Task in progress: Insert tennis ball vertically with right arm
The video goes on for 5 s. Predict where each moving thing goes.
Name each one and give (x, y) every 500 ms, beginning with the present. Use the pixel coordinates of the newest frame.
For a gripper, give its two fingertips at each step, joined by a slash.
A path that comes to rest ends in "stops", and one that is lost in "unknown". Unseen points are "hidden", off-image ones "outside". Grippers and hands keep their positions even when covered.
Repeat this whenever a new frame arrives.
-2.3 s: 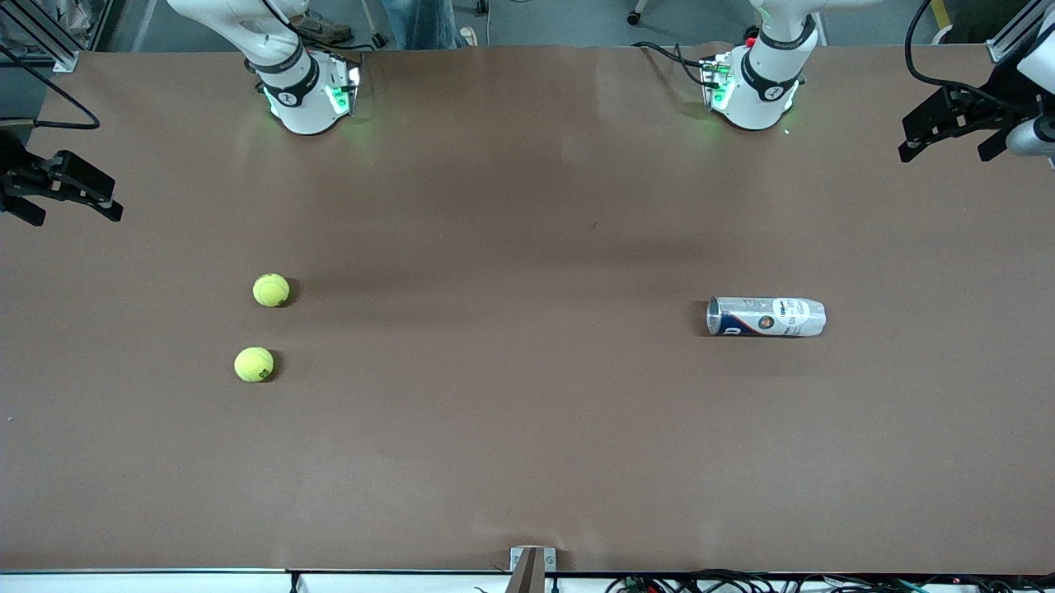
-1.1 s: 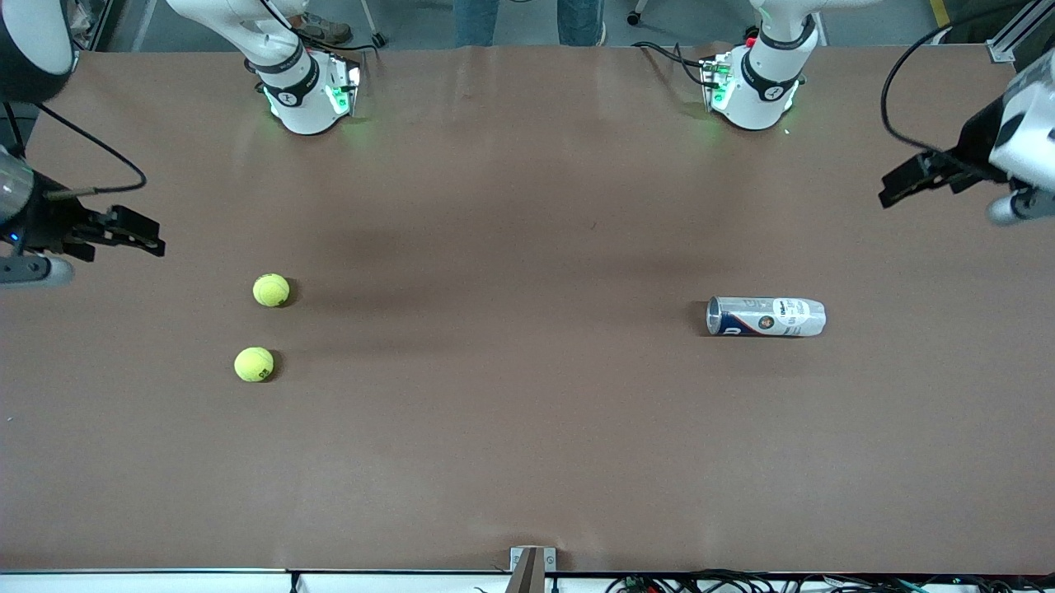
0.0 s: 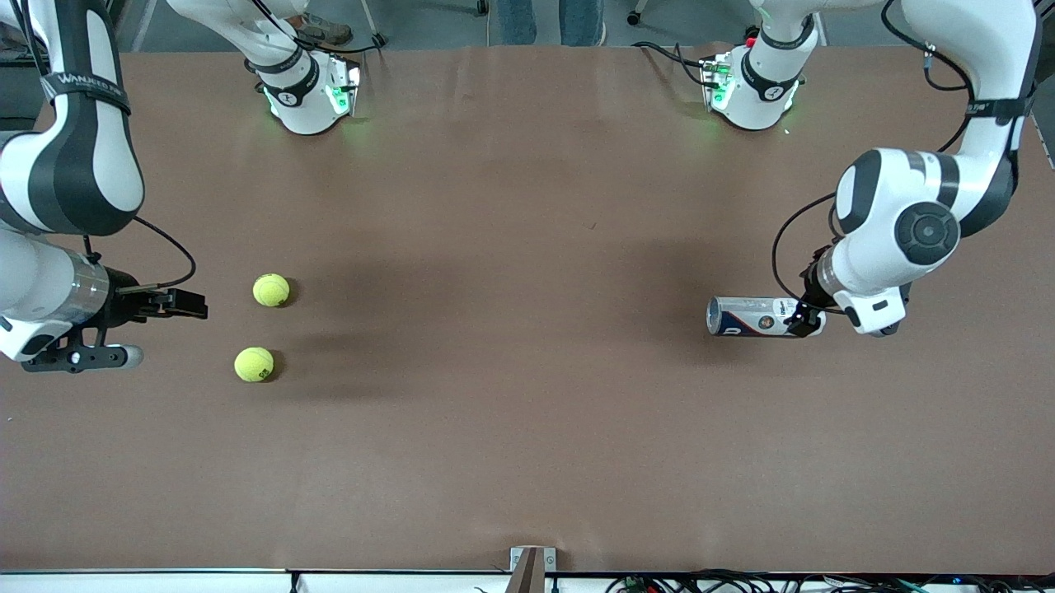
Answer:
yellow tennis ball: (254, 364) (254, 364) (254, 364) (254, 364) (254, 364) (254, 364) (254, 364) (254, 364) (254, 364) (251, 346) (294, 273)
white and blue tennis ball can: (767, 316) (767, 316) (767, 316) (767, 316) (767, 316) (765, 310) (765, 308) (732, 321) (650, 318) (563, 309) (493, 308)
robot's left gripper: (790, 322)/(805, 278) (796, 332)/(797, 287) (768, 331)/(767, 288) (770, 330)/(770, 289) (774, 330)/(774, 289) (786, 327)/(786, 287) (787, 322)/(787, 291) (757, 339)/(756, 307) (674, 341)/(674, 308) (578, 338)/(580, 305) (503, 340)/(506, 309)
robot's right gripper: (146, 316)/(203, 312) (167, 338)/(219, 335) (192, 354)/(240, 353) (214, 359)/(258, 358) (220, 362)/(263, 361) (224, 362)/(267, 361) (227, 362)/(270, 361) (232, 364)/(270, 363) (238, 365)/(267, 364) (237, 347)/(268, 344) (265, 273)/(301, 273)

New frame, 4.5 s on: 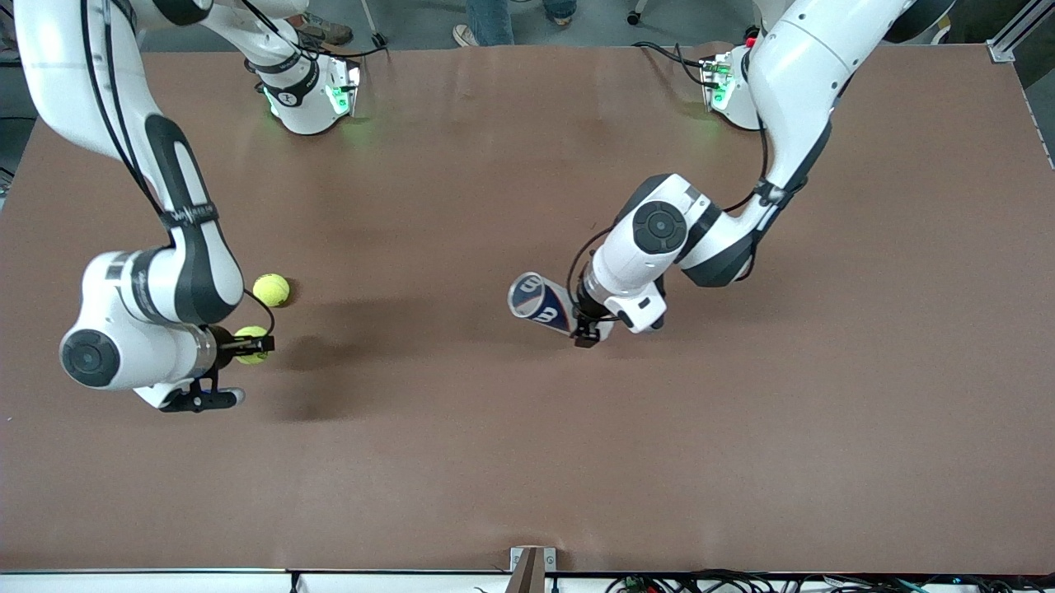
yellow tennis ball: (251, 344) (297, 268) (363, 243) (389, 244) (399, 264) (406, 277) (401, 286) hidden hidden hidden hidden
white and blue tennis ball can: (557, 308) (488, 308) (457, 308) (442, 303) (437, 301) stops
robot's left gripper: (572, 337)/(574, 304) (499, 341)/(502, 309) (467, 338)/(468, 307) (451, 331)/(450, 299) (443, 328)/(441, 296) stops
robot's right gripper: (236, 343)/(267, 341) (275, 267)/(311, 267) (353, 239)/(387, 244) (376, 241)/(409, 248) (386, 260)/(419, 272) (394, 273)/(425, 285) (389, 280)/(419, 294) (389, 282)/(421, 296) (381, 279)/(425, 298) (284, 299)/(333, 311) (205, 307)/(251, 306)

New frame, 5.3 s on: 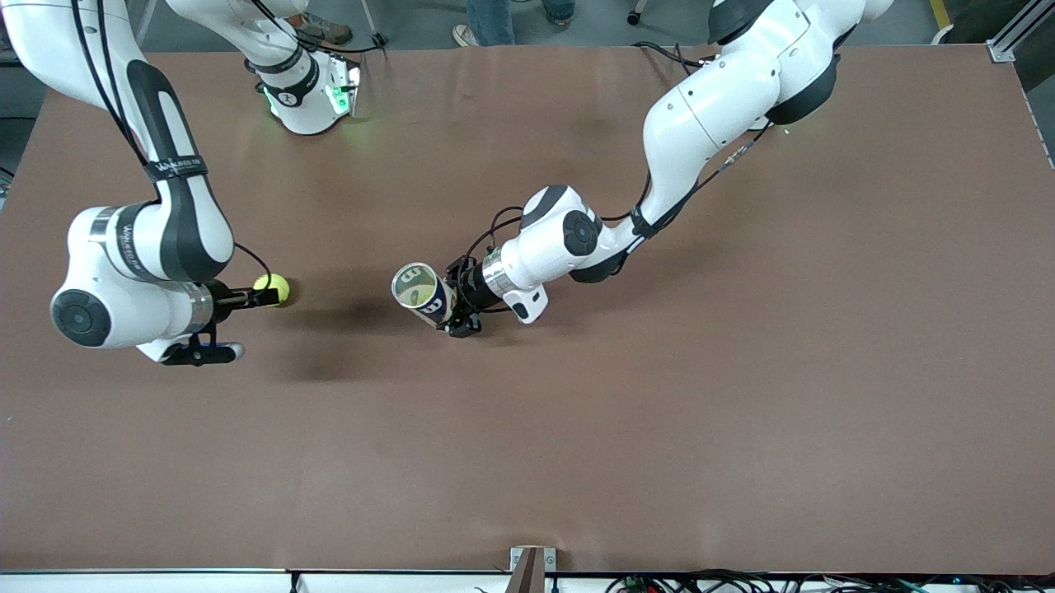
yellow tennis ball: (270, 290) (270, 290) (270, 290) (270, 290) (270, 290) (269, 289) (267, 288) (260, 275) (276, 256) (335, 258) (393, 262)
robot's right gripper: (228, 296)/(273, 294) (243, 290)/(286, 286) (242, 290)/(284, 285) (244, 291)/(286, 286) (248, 290)/(289, 284) (245, 294)/(284, 288) (255, 292)/(282, 287) (252, 282)/(281, 275) (262, 259)/(298, 255) (326, 247)/(363, 252) (383, 260)/(418, 268)

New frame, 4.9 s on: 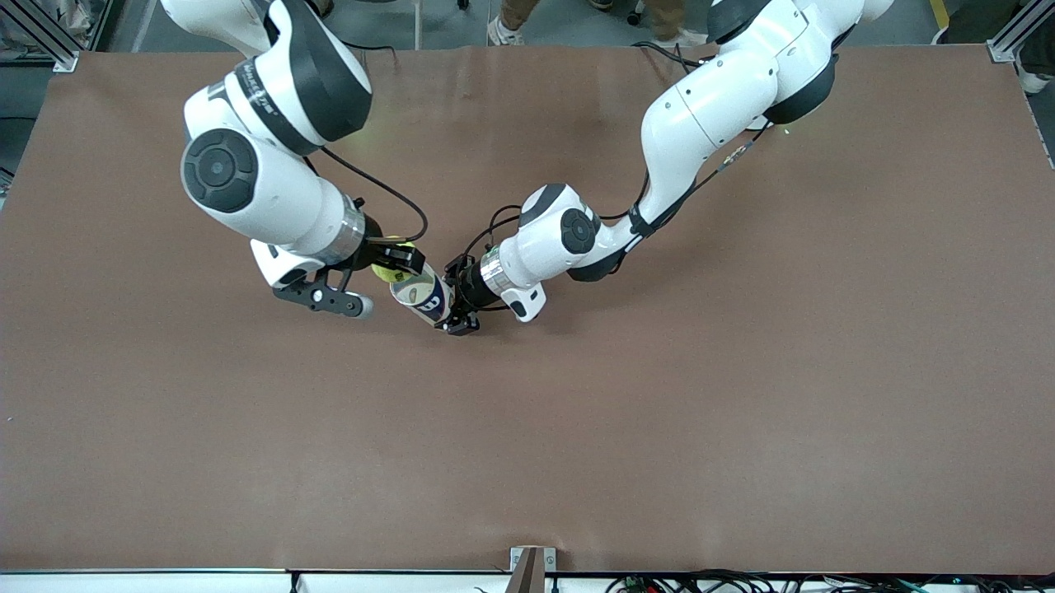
yellow tennis ball: (392, 262) (400, 265) (399, 282) (410, 288) (421, 293) (430, 297) (434, 298) (437, 299) (441, 299) stops
robot's left gripper: (437, 327)/(435, 294) (436, 328)/(434, 295) (436, 329)/(434, 295) (436, 329)/(434, 295) (437, 330)/(436, 297) (440, 332)/(438, 299) (445, 332)/(442, 300) (450, 334)/(445, 303) (449, 333)/(444, 301) (457, 335)/(451, 295) (474, 342)/(467, 303)
robot's right gripper: (379, 260)/(415, 268) (386, 265)/(422, 273) (387, 282)/(421, 290) (385, 286)/(420, 295) (376, 283)/(426, 296) (320, 284)/(371, 295) (244, 240)/(303, 245) (146, 210)/(207, 206) (84, 223)/(146, 217) (49, 234)/(120, 231) (33, 233)/(107, 231)

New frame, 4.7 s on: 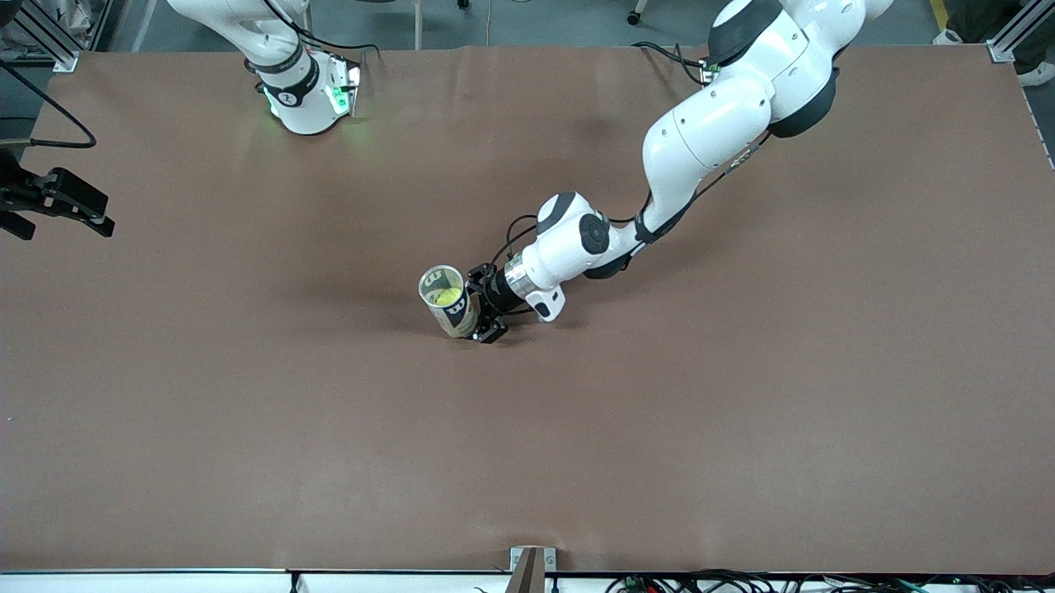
robot's left gripper: (466, 338)/(459, 299) (481, 344)/(475, 304) (507, 351)/(501, 311) (558, 364)/(559, 322) (656, 384)/(667, 339) (740, 392)/(767, 358) (818, 371)/(857, 344) (854, 333)/(905, 318) (889, 299)/(950, 296) (879, 265)/(944, 262) (891, 254)/(955, 250)

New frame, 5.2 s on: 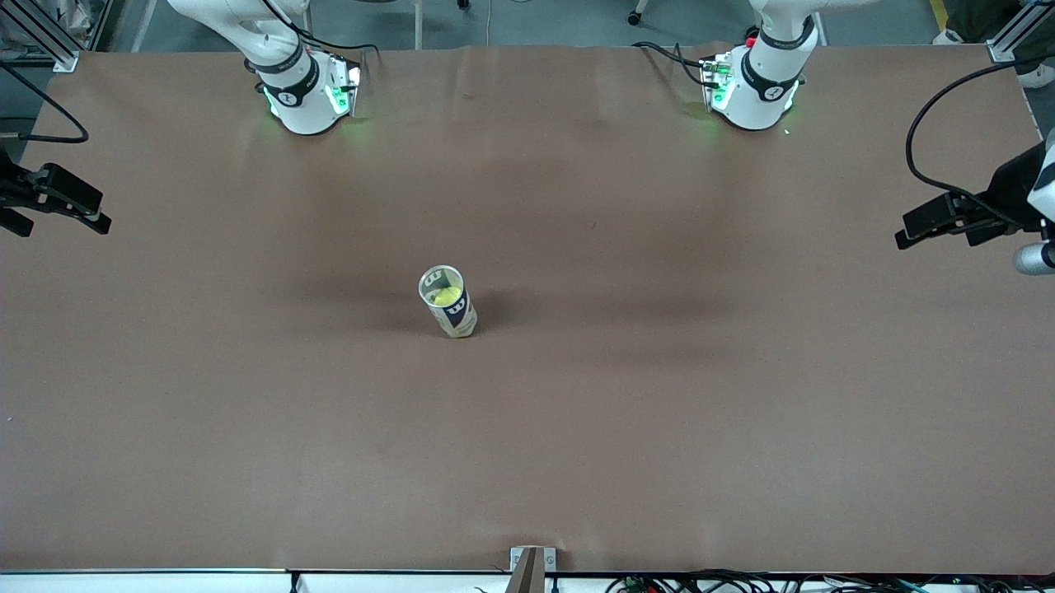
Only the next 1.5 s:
robot's left gripper: (899, 244)/(964, 241) (885, 209)/(953, 210) (873, 186)/(946, 188) (879, 181)/(952, 183)

